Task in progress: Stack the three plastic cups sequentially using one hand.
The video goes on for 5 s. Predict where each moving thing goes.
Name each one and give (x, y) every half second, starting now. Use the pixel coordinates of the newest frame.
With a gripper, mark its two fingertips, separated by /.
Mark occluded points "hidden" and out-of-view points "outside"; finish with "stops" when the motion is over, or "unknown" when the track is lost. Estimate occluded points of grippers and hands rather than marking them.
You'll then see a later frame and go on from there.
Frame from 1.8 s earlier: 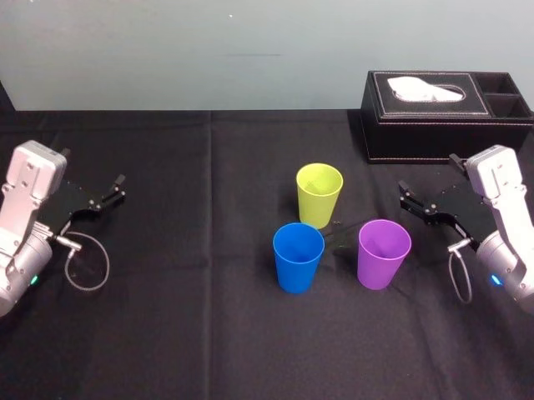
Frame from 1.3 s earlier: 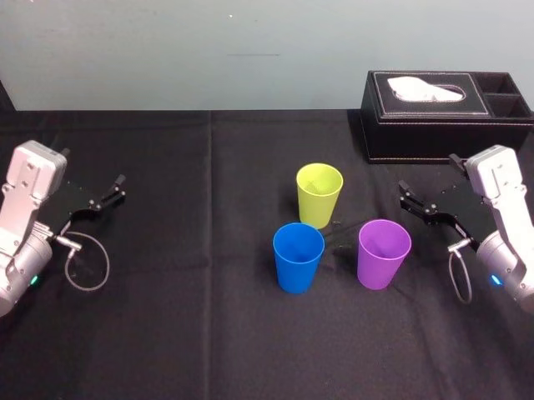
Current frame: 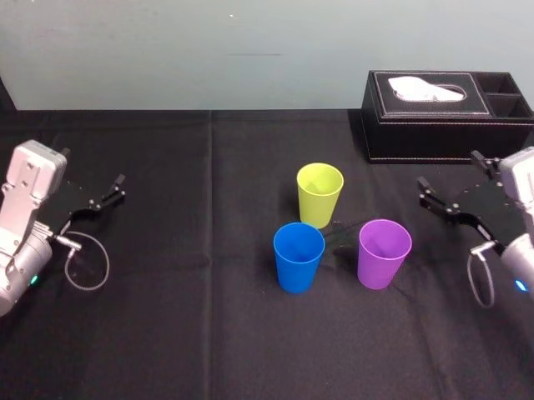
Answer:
purple plastic cup: (383, 253) (383, 253) (383, 253) (383, 253) (383, 253) (384, 252) (384, 252) (383, 253) (382, 252) (384, 239) (386, 217)
robot's right gripper: (421, 179)/(470, 156) (431, 235)/(478, 210) (411, 285)/(454, 259) (381, 291)/(422, 261) (369, 278)/(411, 253) (360, 261)/(403, 239) (359, 252)/(402, 231) (350, 247)/(393, 226) (349, 247)/(393, 226) (353, 245)/(387, 228) (360, 218)/(394, 201)

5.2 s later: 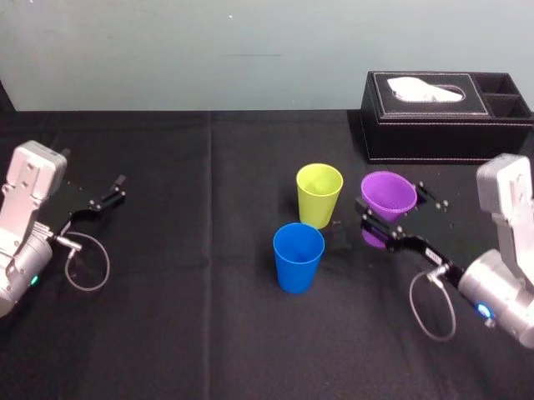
purple plastic cup: (387, 208) (357, 159) (329, 143) (325, 152) (321, 161) (318, 169) (318, 176) (319, 184) (319, 188) stops
robot's right gripper: (357, 200)/(390, 182) (327, 149)/(360, 132) (305, 134)/(337, 119) (297, 143)/(328, 129) (296, 149)/(326, 134) (296, 161)/(326, 146) (293, 169)/(322, 153) (292, 170)/(323, 153) (288, 172)/(327, 151) (297, 164)/(336, 140) (327, 211)/(366, 183)

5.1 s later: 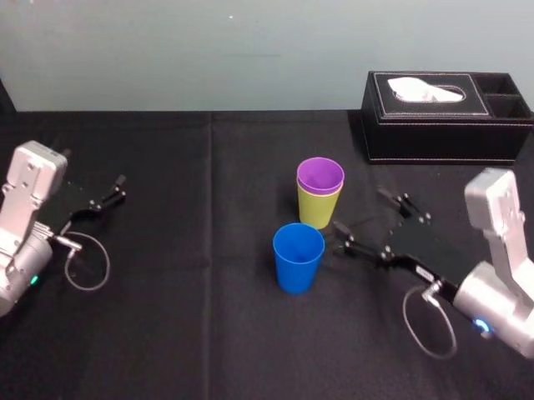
blue plastic cup: (298, 257) (298, 257) (298, 257) (298, 257) (298, 257) (298, 257) (298, 257) (297, 256) (299, 253) (301, 248) (306, 212)
robot's right gripper: (336, 227)/(376, 197) (358, 276)/(394, 243) (328, 290)/(361, 255) (301, 279)/(334, 244) (283, 271)/(315, 238) (275, 268)/(308, 234) (271, 264)/(304, 230) (265, 262)/(298, 227) (268, 258)/(295, 230) (271, 253)/(296, 227) (284, 195)/(311, 171)

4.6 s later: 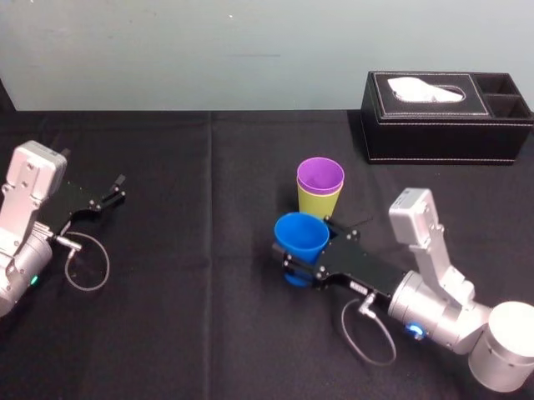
blue plastic cup: (301, 248) (307, 203) (314, 158) (316, 142) (317, 150) (318, 160) (318, 168) (320, 174) (320, 183) stops
robot's right gripper: (273, 246)/(298, 220) (287, 179)/(314, 155) (293, 137)/(321, 116) (292, 135)/(319, 114) (294, 142)/(321, 123) (294, 156)/(321, 137) (293, 162)/(319, 143) (293, 164)/(320, 146) (290, 168)/(325, 143) (301, 154)/(338, 129) (354, 135)/(401, 120)

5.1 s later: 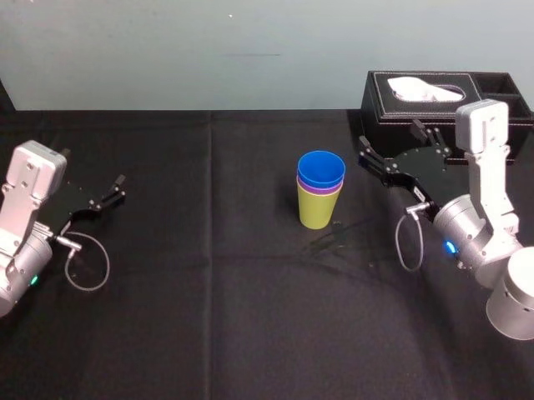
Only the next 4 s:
robot's right gripper: (361, 140)/(410, 126) (358, 173)/(405, 158) stops

